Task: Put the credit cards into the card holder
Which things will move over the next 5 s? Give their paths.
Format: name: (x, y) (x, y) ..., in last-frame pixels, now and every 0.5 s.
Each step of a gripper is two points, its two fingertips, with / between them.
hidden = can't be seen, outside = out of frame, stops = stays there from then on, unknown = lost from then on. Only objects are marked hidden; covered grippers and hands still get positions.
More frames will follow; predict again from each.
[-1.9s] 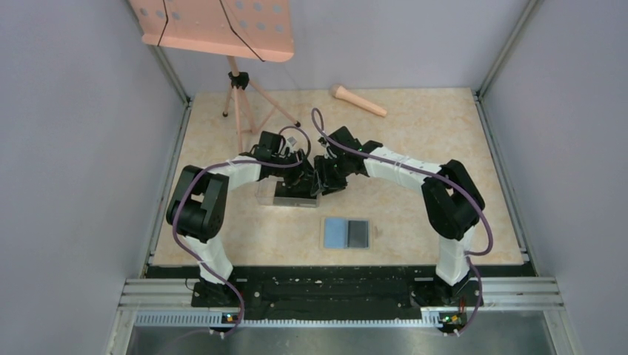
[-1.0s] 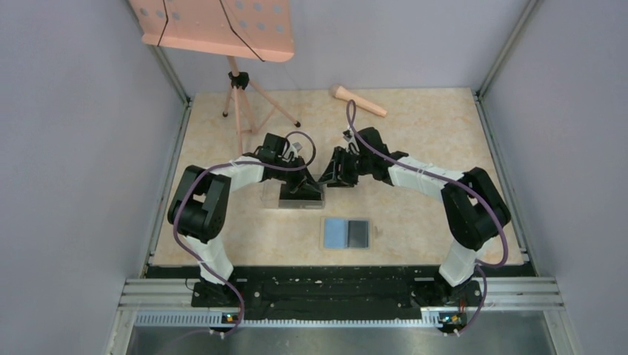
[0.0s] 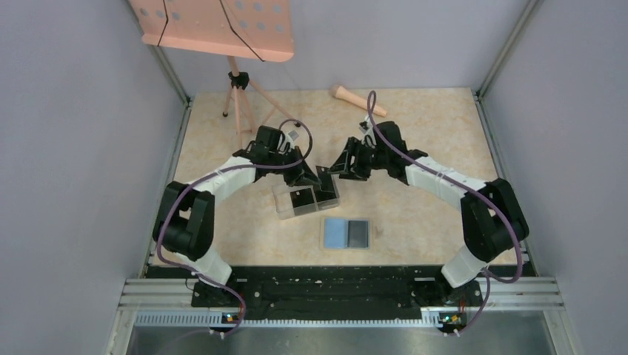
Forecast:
clear plastic card tray: (306, 198) (306, 198) (306, 198) (306, 198) (306, 195) (309, 194) (316, 193) (322, 192) (326, 192) stops
black credit card: (325, 178) (326, 172) (326, 176) (329, 185) (346, 209) (356, 224) (355, 224) (354, 225) (353, 226) (351, 228) (344, 228)
robot's left gripper: (320, 182)/(320, 182) (322, 175)/(322, 175) (320, 182)/(320, 182) (312, 191)/(317, 187) (299, 236)/(304, 231) (309, 242)/(312, 241) (319, 240)/(319, 240) (323, 240)/(323, 240) (327, 243)/(327, 243) (313, 244)/(317, 242) (315, 246)/(315, 246)
robot's right gripper: (329, 171)/(339, 175) (333, 178)/(338, 184) (328, 171)/(329, 173) (329, 185)/(329, 185) (350, 207)/(350, 207) (358, 224)/(358, 224) (360, 222)/(360, 222) (356, 224)/(356, 224) (354, 225)/(354, 225) (353, 226)/(353, 226) (345, 226)/(345, 226)

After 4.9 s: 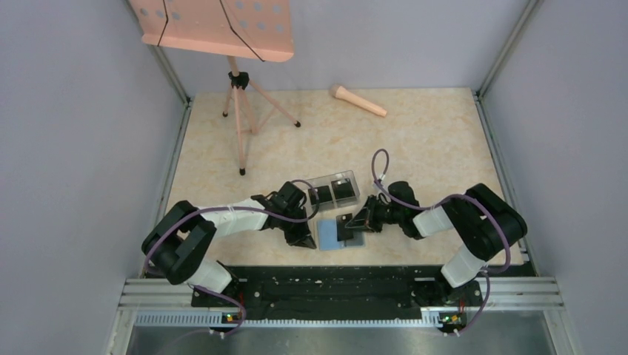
black credit card: (344, 228) (342, 229) (342, 231) (339, 233) (339, 234) (337, 235) (335, 236) (332, 237) (336, 238) stops
robot's left gripper: (315, 246)/(315, 246) (317, 247)/(317, 247) (317, 246)/(317, 246) (317, 246)/(317, 246) (317, 246)/(317, 246) (317, 246)/(317, 246) (317, 246)/(317, 246) (316, 243)/(316, 243) (309, 232)/(323, 228) (315, 243)/(328, 236) (321, 243)/(333, 235)
robot's right gripper: (346, 225)/(346, 225) (344, 228)/(344, 228) (346, 231)/(346, 231) (340, 232)/(340, 232) (334, 232)/(341, 234) (328, 231)/(343, 233) (322, 233)/(336, 235) (319, 234)/(333, 236) (328, 238)/(347, 238) (339, 232)/(355, 233) (354, 224)/(369, 226)

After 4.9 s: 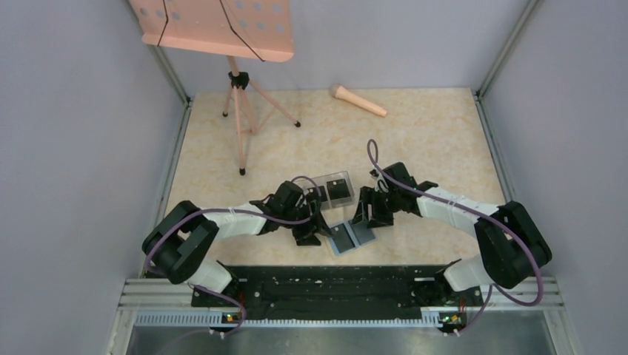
robot's left gripper: (321, 243)/(333, 235) (325, 237)/(337, 230) (339, 222)/(348, 216) (354, 218)/(364, 212) (361, 224)/(371, 219) (346, 230)/(357, 227) (342, 235)/(342, 235) (344, 239)/(344, 239) (348, 238)/(353, 238) (368, 235)/(374, 235) (368, 240)/(371, 239)
robot's right gripper: (353, 224)/(367, 226) (350, 223)/(362, 224) (349, 222)/(361, 225) (368, 214)/(382, 218) (370, 221)/(382, 224) (361, 238)/(370, 242) (362, 221)/(371, 225) (358, 219)/(358, 219) (364, 235)/(364, 235) stops

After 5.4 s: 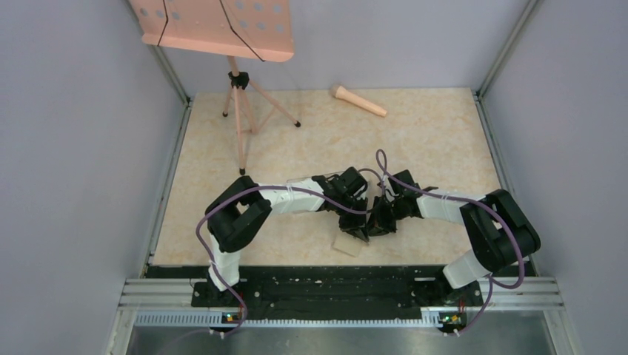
robot's left gripper: (368, 239)/(368, 239) (364, 232)/(364, 232) (358, 235)/(358, 235) (354, 234)/(354, 234) (348, 234)/(348, 234) stops
robot's right gripper: (362, 235)/(362, 235) (360, 226)/(360, 226) (357, 224)/(357, 224) (357, 228)/(357, 228) (357, 228)/(357, 228) (357, 228)/(357, 228) (356, 228)/(356, 228) (351, 230)/(351, 230) (354, 233)/(354, 233) stops

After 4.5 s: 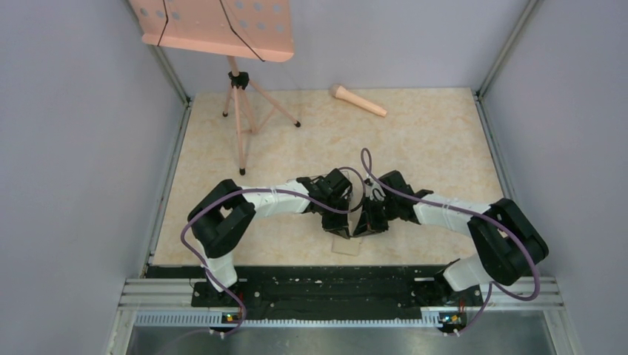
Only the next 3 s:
robot's left gripper: (349, 237)/(349, 237) (349, 238)/(349, 238) (348, 238)/(348, 238) (326, 200)/(346, 195) (255, 183)/(271, 169) (208, 188)/(233, 175) (214, 181)/(240, 175)
robot's right gripper: (354, 235)/(354, 235) (354, 237)/(354, 237) (354, 237)/(354, 237) (350, 199)/(363, 201) (364, 185)/(385, 193) (412, 179)/(442, 183) (429, 180)/(458, 186)

